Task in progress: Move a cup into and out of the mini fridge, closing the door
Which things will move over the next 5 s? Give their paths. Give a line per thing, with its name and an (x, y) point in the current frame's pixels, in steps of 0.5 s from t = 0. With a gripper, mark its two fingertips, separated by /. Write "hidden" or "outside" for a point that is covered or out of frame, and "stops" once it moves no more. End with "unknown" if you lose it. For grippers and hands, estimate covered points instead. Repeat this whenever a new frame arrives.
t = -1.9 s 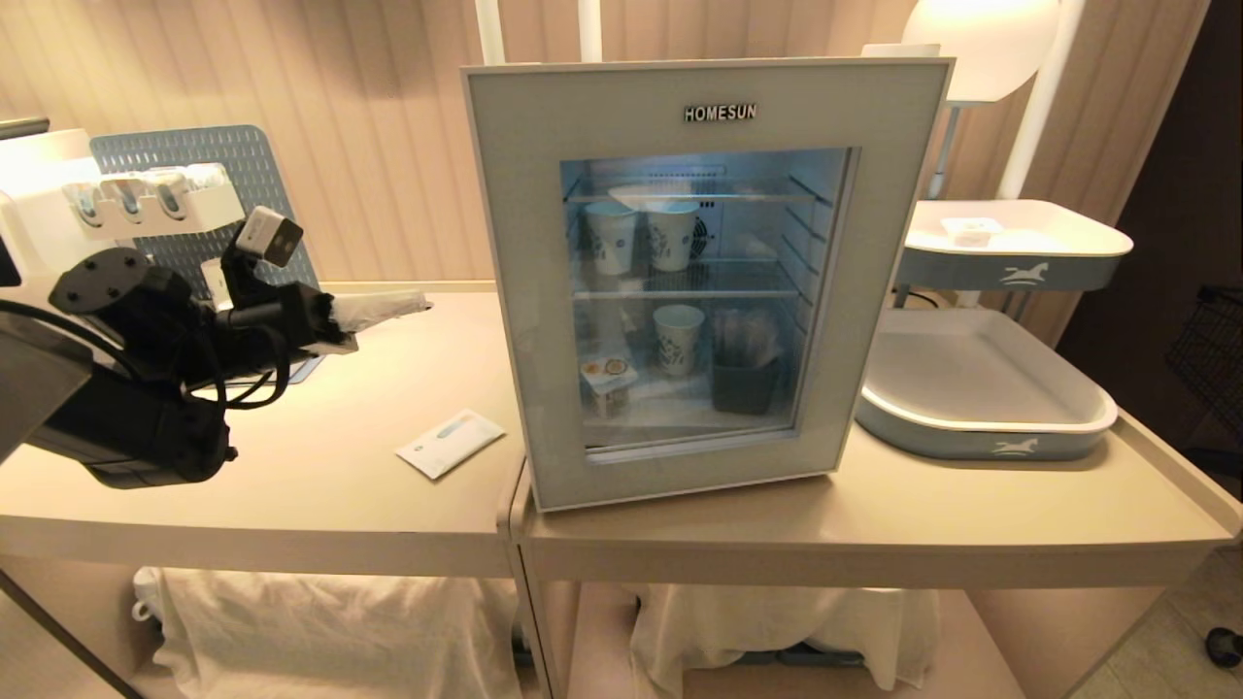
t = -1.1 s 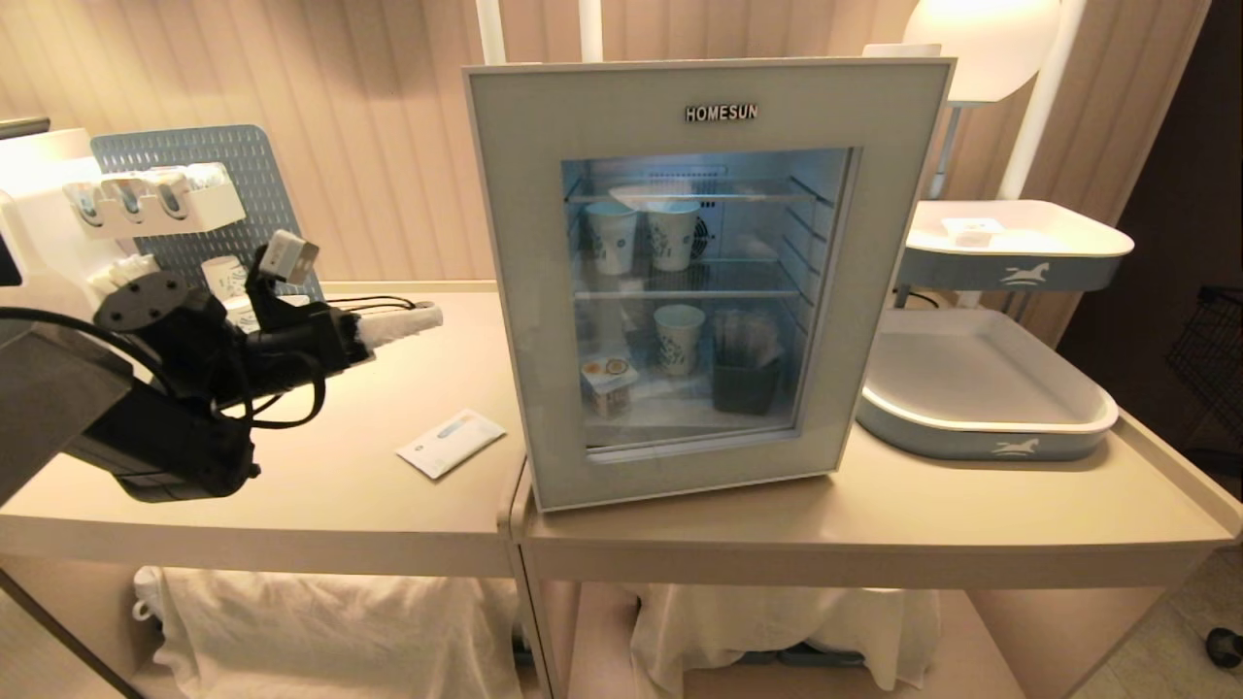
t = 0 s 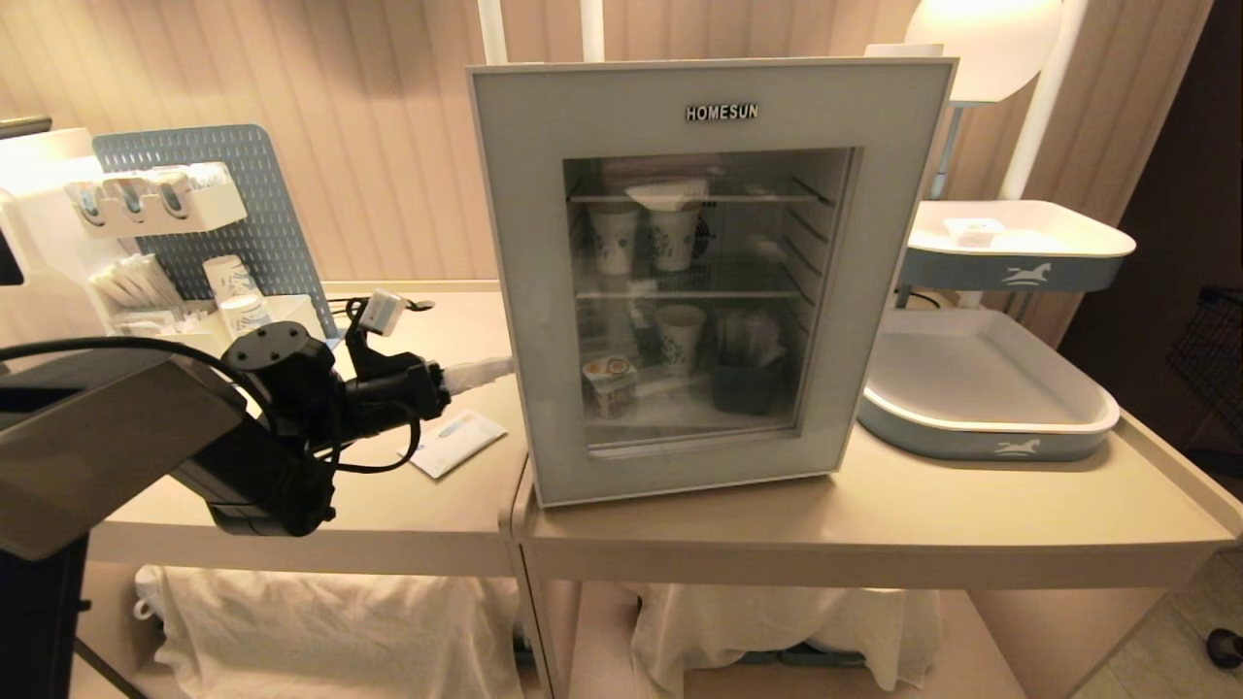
mini fridge glass door: (701, 287) (703, 287) (722, 291) (751, 302) (774, 315) (780, 320) (781, 320) (794, 330) (910, 362) (1014, 382) (1036, 385)
small white yogurt cup: (608, 382) (608, 382) (620, 386) hidden hidden hidden hidden (635, 386) stops
robot's left gripper: (522, 363)/(522, 363) (523, 361)/(523, 361) (551, 383)/(552, 383) (594, 418)/(594, 419) (609, 453)/(609, 454) (586, 404)/(586, 406) (597, 383)/(599, 383) (662, 444)/(664, 445) (749, 523)/(751, 526) (653, 421)/(653, 422) (37, 62)/outside

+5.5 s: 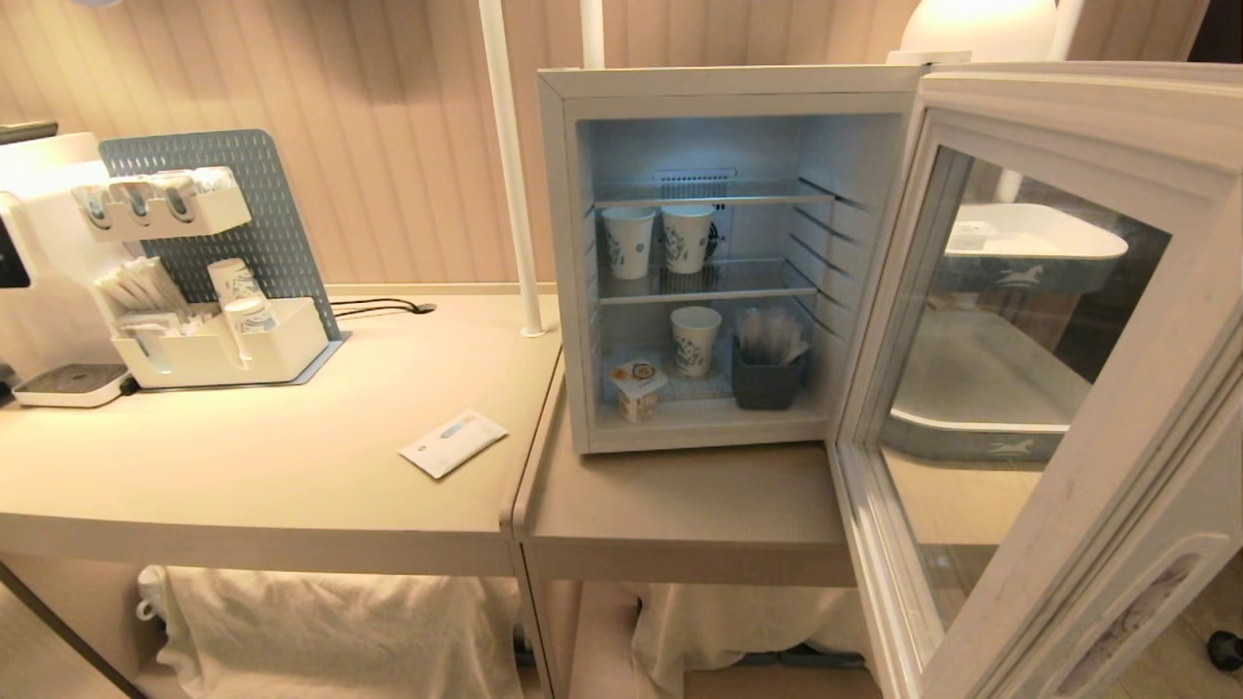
mini fridge glass door: (1057, 388) (1057, 388) (1058, 388) (1059, 388) (1005, 358) (958, 329) (979, 319) (1066, 322) (1122, 327) (1157, 337) (1183, 369)
small white yogurt cup: (635, 386) (635, 386) (635, 386) (635, 386) (635, 367) (637, 349) (662, 343) (721, 342) (781, 341) (829, 344) (850, 369)

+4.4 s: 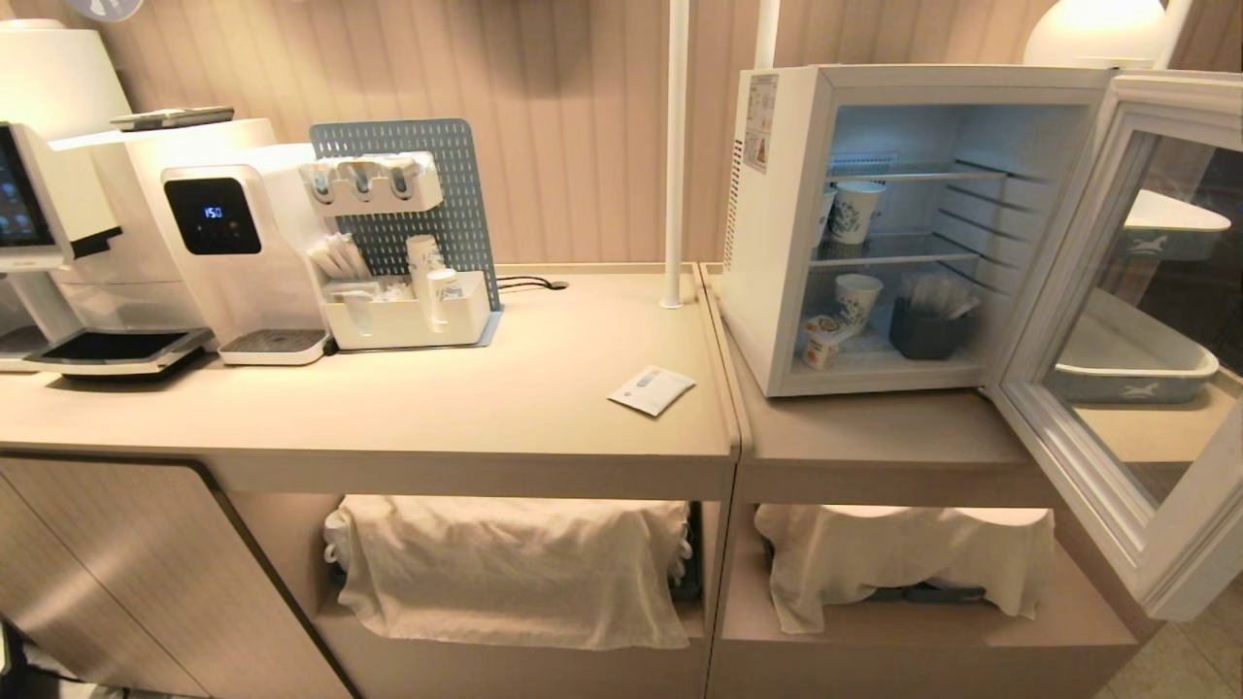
mini fridge glass door: (1152, 332) (1179, 359) (1198, 416) (1202, 447) (1204, 474) stops
small white yogurt cup: (825, 340) (844, 362) (877, 402) (891, 417) (902, 428) stops
robot's right gripper: outside outside outside outside outside (1171, 553)/(1174, 553) (990, 515)/(1044, 515) (903, 464)/(971, 464) (877, 466)/(951, 468) (870, 447)/(944, 451) (862, 434)/(934, 438)

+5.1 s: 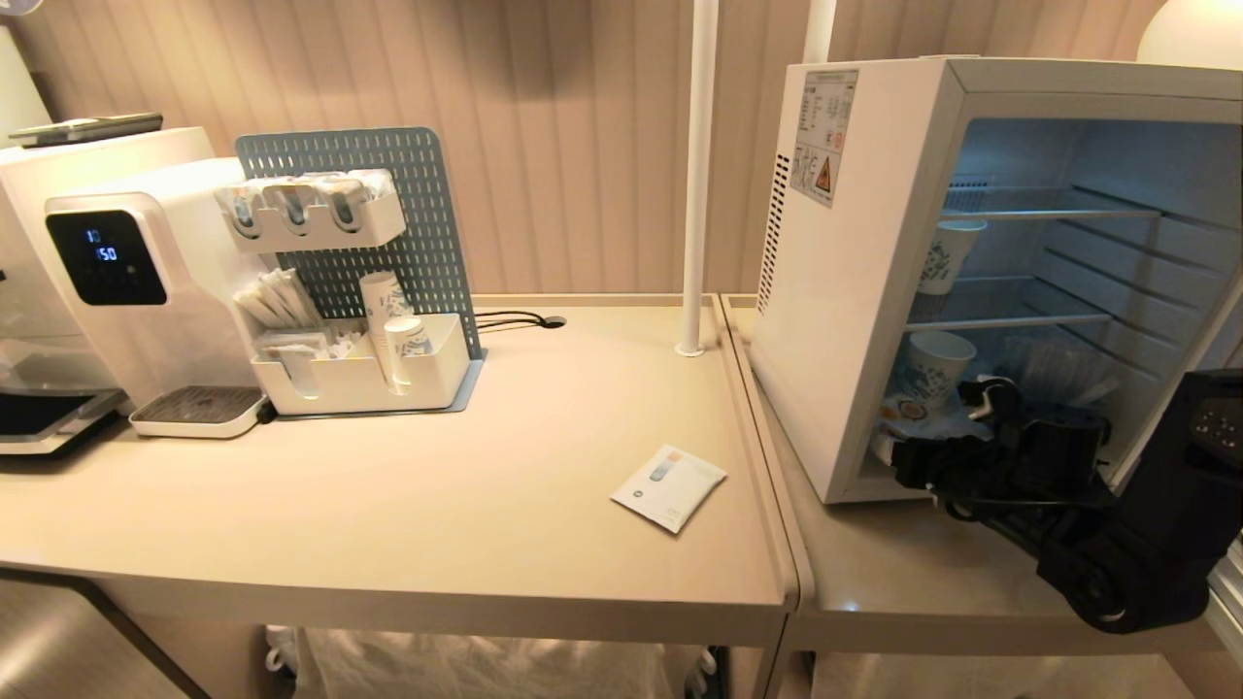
mini fridge glass door: (1204, 478) (1204, 478) (1204, 478) (1204, 478) (1204, 478) (1204, 478) (1204, 478) (1204, 478) (1204, 478) (1194, 439) (1182, 393)
small white yogurt cup: (903, 429) (916, 428) (956, 441) (1027, 473) (1107, 494) hidden hidden hidden hidden hidden hidden
robot's right gripper: (865, 434)/(930, 438) (889, 436)/(914, 438) (918, 449)/(945, 450) (972, 480)/(1003, 480) (1029, 503)/(1061, 502) (1184, 489)/(1218, 489) outside stops

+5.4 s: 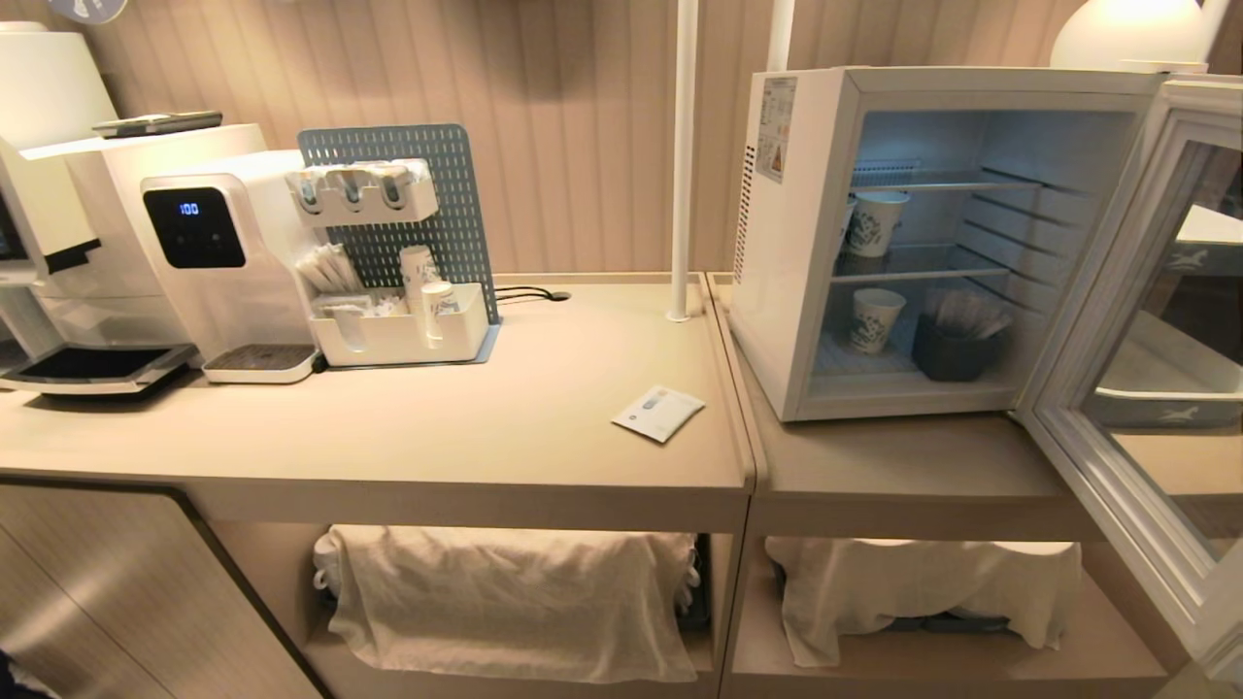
mini fridge glass door: (1173, 357) (1173, 357) (1173, 357) (1182, 362) (1199, 381) (1218, 401) (1230, 401) hidden hidden hidden hidden

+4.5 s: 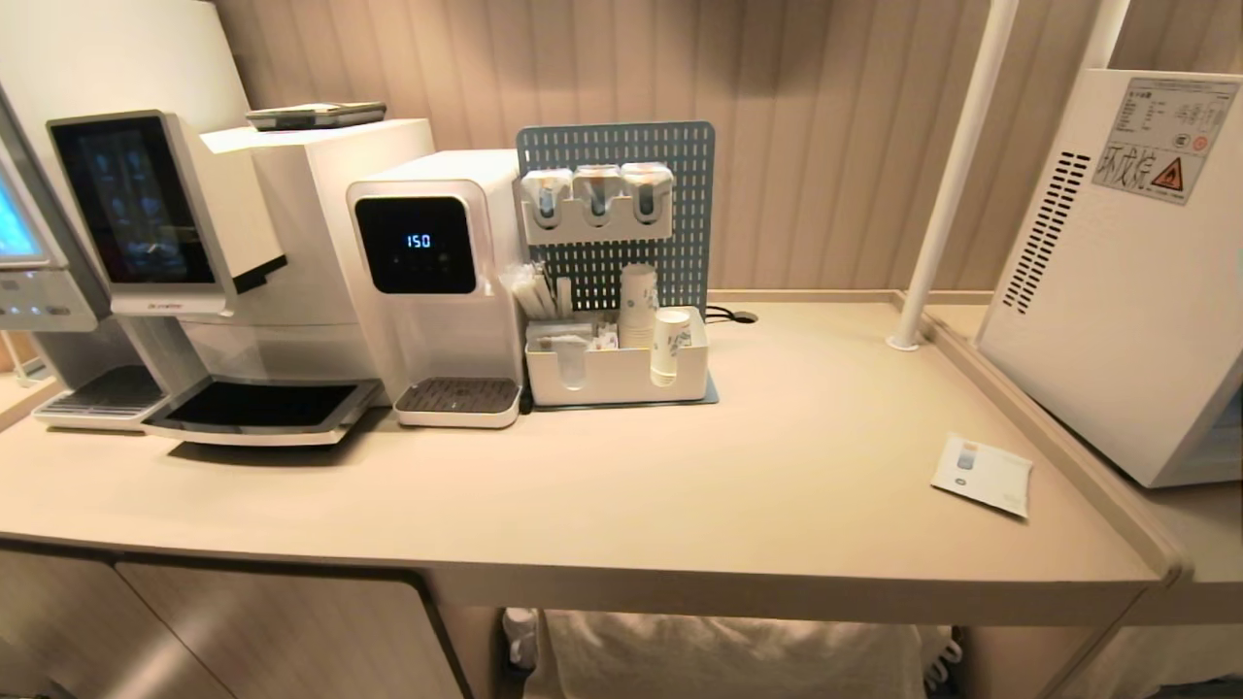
small white yogurt cup: hidden hidden hidden hidden hidden hidden hidden hidden (1037, 463) (944, 400) (923, 384)
robot's right gripper: outside outside outside outside outside outside outside (1208, 599)/(1240, 594) (977, 472)/(1008, 473) (911, 403)/(939, 406) (889, 390)/(915, 393)

